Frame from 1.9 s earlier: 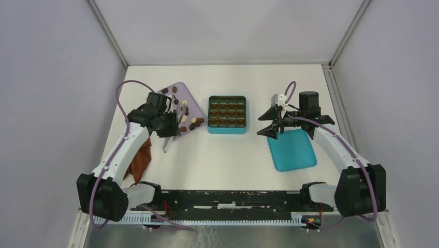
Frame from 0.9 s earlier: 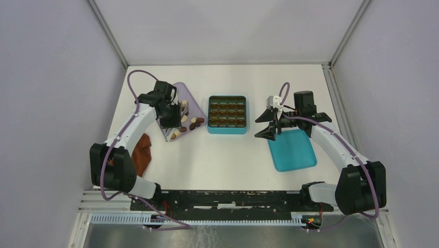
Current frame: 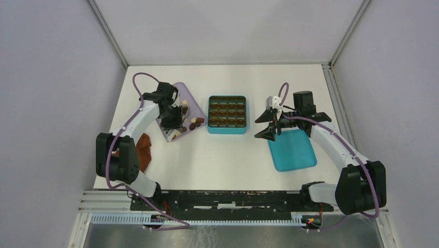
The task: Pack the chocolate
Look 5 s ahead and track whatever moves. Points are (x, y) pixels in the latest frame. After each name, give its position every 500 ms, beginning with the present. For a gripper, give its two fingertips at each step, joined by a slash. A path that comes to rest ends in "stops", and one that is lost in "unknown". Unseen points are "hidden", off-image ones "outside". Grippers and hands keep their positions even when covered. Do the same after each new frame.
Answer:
metal tongs: (176, 123) (177, 122) (178, 121) (178, 121) (178, 121) (179, 121) (180, 121) (180, 121) (180, 120) (181, 117) (191, 111)
dark chocolate piece: (187, 112) (187, 112) (187, 112) (187, 112) (187, 112) (187, 112) (187, 112) (187, 112) (188, 110) (190, 104) (200, 91)
robot's left gripper: (176, 132)/(182, 132) (177, 131)/(183, 131) (177, 130)/(183, 130) (177, 131)/(182, 130) (179, 130)/(184, 130) (181, 130)/(186, 129) (180, 129)/(185, 129) (180, 130)/(185, 130) (181, 130)/(183, 130) (181, 126)/(184, 125) (192, 118)/(195, 117)

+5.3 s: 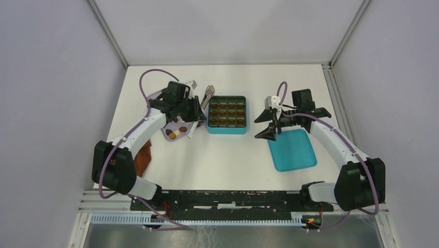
metal tongs: (201, 112) (203, 112) (204, 112) (205, 112) (184, 111) (172, 116) (173, 124) (174, 121) (175, 119) (175, 118) (180, 114)
dark chocolate piece: (210, 90) (211, 95) (212, 97) (213, 99) (214, 102) stops
brown chocolate piece: hidden hidden hidden hidden hidden (183, 108) (183, 108) (183, 108) (182, 108) (181, 106) (188, 99)
robot's left gripper: (202, 119)/(205, 119) (204, 121)/(207, 120) (206, 121)/(210, 121) (205, 121)/(210, 120) (197, 110)/(201, 109) (173, 131)/(178, 130) (173, 132)/(180, 131) (173, 130)/(180, 128) (174, 128)/(181, 127) (175, 127)/(181, 127) (177, 122)/(183, 121)

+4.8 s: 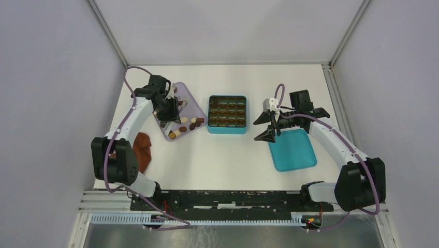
metal tongs: (174, 116) (191, 109) (207, 111) (210, 111) (213, 112) (213, 111) (212, 110) (202, 110) (179, 116) (176, 119) (176, 114)
brown chocolate piece: (180, 103) (203, 90) (218, 94) (220, 96) (222, 98) (223, 101) stops
robot's left gripper: (175, 124)/(180, 123) (192, 117)/(197, 117) (209, 120)/(214, 120) (209, 118)/(214, 118) (212, 119)/(217, 119) (211, 120)/(216, 120) (210, 119)/(217, 119) (207, 116)/(213, 116) (178, 126)/(184, 125) (176, 126)/(182, 125) (176, 120)/(182, 119)

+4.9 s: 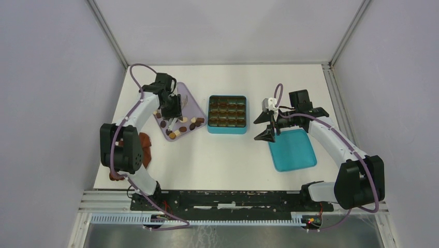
metal tongs: (176, 114) (176, 114) (176, 114) (176, 115) (176, 116) (193, 118) (215, 119) (223, 114) (224, 116) (223, 115) (210, 113)
white chocolate piece: (185, 102) (185, 102) (184, 102) (184, 102) (182, 99) (203, 96) (228, 97) (232, 95) (232, 101) stops
robot's left gripper: (176, 120)/(182, 119) (176, 119)/(183, 118) (177, 121)/(182, 121) (177, 120)/(182, 120) (177, 123)/(182, 122) (193, 128)/(197, 127) (216, 127)/(220, 127) (222, 122)/(227, 123) (222, 124)/(227, 124) (221, 123)/(228, 124) (214, 118)/(220, 119)

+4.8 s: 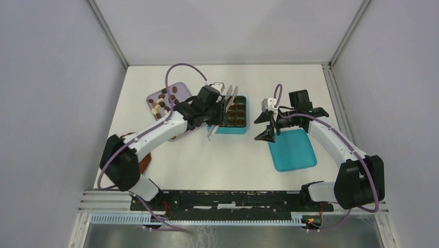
metal tongs: (222, 112) (187, 114) (164, 117) (165, 119) (166, 120) (167, 117) (169, 116) (170, 115) (170, 113) (169, 113) (181, 118)
dark chocolate piece: (176, 101) hidden (176, 101) (176, 101) (176, 101) (176, 101) (176, 101) (176, 101) (176, 100) (176, 97) (190, 99)
robot's left gripper: (221, 120)/(226, 120) (184, 122)/(190, 121) (166, 125)/(171, 122) (169, 129)/(174, 126) (169, 127)/(174, 124) (170, 124)/(175, 121) (173, 123)/(178, 121) (174, 122)/(177, 120) (174, 120)/(177, 118) (173, 119)/(176, 117) (179, 125)/(181, 123)
robot's right gripper: (254, 138)/(254, 123) (254, 138)/(254, 123) (255, 132)/(258, 116) (260, 105)/(274, 95) (258, 112)/(271, 101) (258, 113)/(270, 102) (258, 114)/(270, 103) (258, 115)/(270, 104) (258, 115)/(270, 104) (257, 117)/(268, 105) (255, 119)/(266, 106)

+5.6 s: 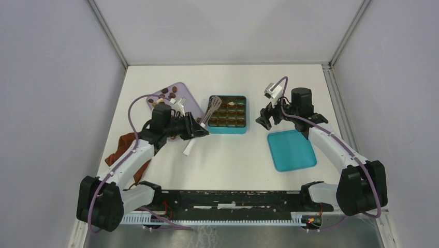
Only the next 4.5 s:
metal tongs: (202, 125) (226, 119) (229, 120) (226, 119) (222, 117) (219, 116) (194, 132) (176, 134) (173, 131) (174, 130)
dark chocolate piece: (216, 102) (237, 99) (239, 102) stops
robot's left gripper: (205, 133)/(208, 133) (226, 127)/(230, 126) (229, 126)/(233, 126) (230, 126)/(234, 126) (229, 126)/(235, 126) (222, 123)/(226, 123) (191, 142)/(197, 142) (176, 141)/(182, 140) (173, 138)/(179, 138) (174, 137)/(180, 137)

